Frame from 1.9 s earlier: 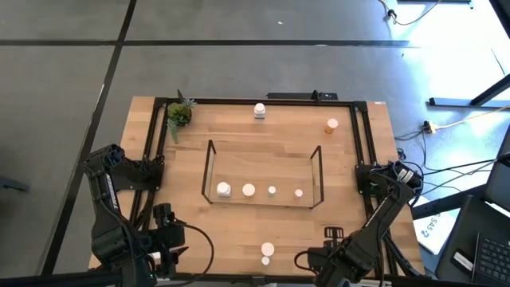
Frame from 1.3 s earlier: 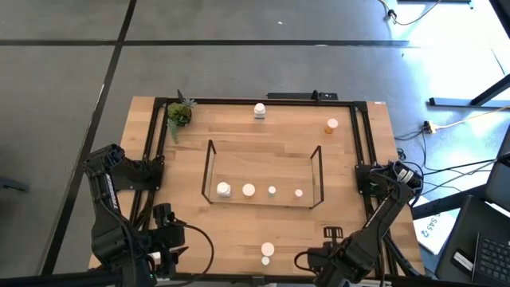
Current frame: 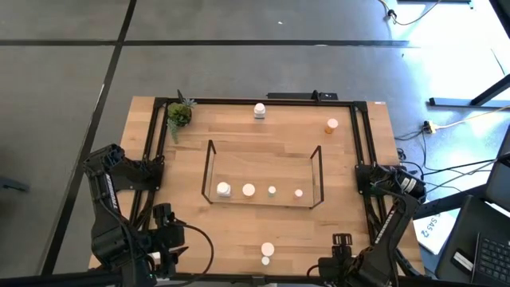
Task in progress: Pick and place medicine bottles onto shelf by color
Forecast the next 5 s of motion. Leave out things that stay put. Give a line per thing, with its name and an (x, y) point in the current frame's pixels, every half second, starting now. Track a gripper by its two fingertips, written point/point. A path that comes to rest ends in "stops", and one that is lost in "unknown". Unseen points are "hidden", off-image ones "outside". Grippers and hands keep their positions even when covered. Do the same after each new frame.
robot's right gripper: (337, 271)/(336, 257) (338, 268)/(337, 254) (339, 265)/(340, 252) (344, 265)/(343, 252) (339, 266)/(338, 253) (338, 264)/(337, 251) (337, 264)/(336, 254) (333, 262)/(334, 255) (321, 267)/(323, 260) (306, 258)/(309, 251) (287, 224)/(290, 217)

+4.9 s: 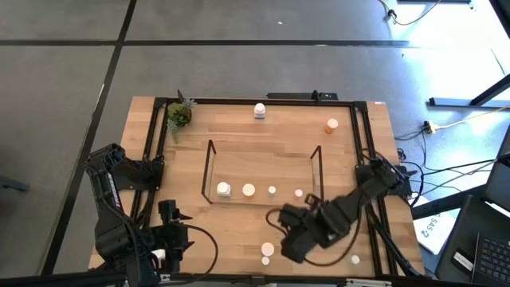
robot's right gripper: (292, 231)/(295, 224) (278, 199)/(280, 193) (276, 185)/(278, 178) (294, 174)/(297, 168) (298, 178)/(300, 172) (298, 182)/(301, 177) stops

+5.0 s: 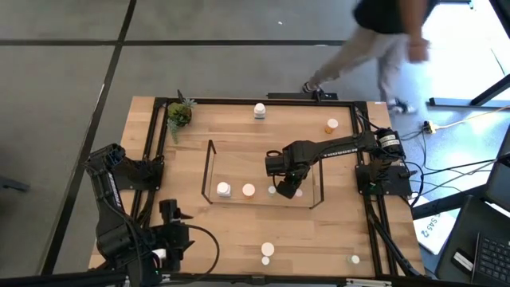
robot's left gripper: (193, 218)/(194, 240) (194, 217)/(196, 239) (194, 217)/(196, 239) (194, 217)/(196, 239) (194, 217)/(196, 239) (193, 219)/(194, 241) (193, 219)/(194, 241) (193, 219)/(194, 241) (193, 219)/(194, 241) (190, 221)/(192, 243) (183, 224)/(185, 245)
robot's right gripper: (295, 183)/(298, 178) (295, 183)/(298, 177) (295, 184)/(299, 178) (295, 184)/(299, 178) (295, 184)/(299, 178) (294, 185)/(300, 177) (295, 185)/(300, 177) (291, 184)/(296, 175) (287, 176)/(292, 167) (278, 203)/(280, 191) (279, 245)/(275, 232)

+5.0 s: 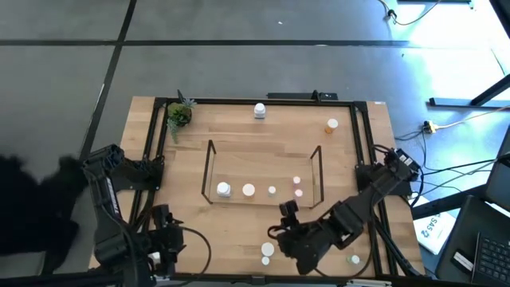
robot's right gripper: (279, 245)/(275, 232) (277, 249)/(274, 235) (271, 255)/(266, 243) (267, 270)/(260, 258) (269, 273)/(261, 263) (269, 271)/(261, 262) (268, 268)/(260, 260) (269, 265)/(262, 257) (269, 264)/(263, 258) (263, 266)/(259, 260) (256, 266)/(253, 259)

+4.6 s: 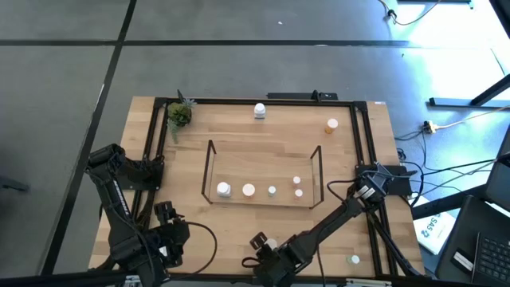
robot's right gripper: (263, 266)/(259, 260) (256, 263)/(254, 256) (261, 217)/(263, 210) (264, 186)/(267, 179) (271, 172)/(274, 166) (282, 164)/(285, 158) (275, 177)/(279, 172) (271, 179)/(275, 174) (270, 180)/(274, 176) stops

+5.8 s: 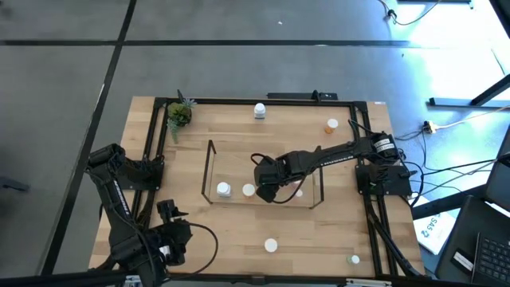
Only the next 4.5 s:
robot's right gripper: (269, 184)/(275, 176) (268, 182)/(274, 175) (266, 182)/(272, 175) (257, 174)/(262, 166) (254, 193)/(258, 181) (281, 243)/(280, 229) (285, 251)/(285, 237) (285, 255)/(284, 242) stops

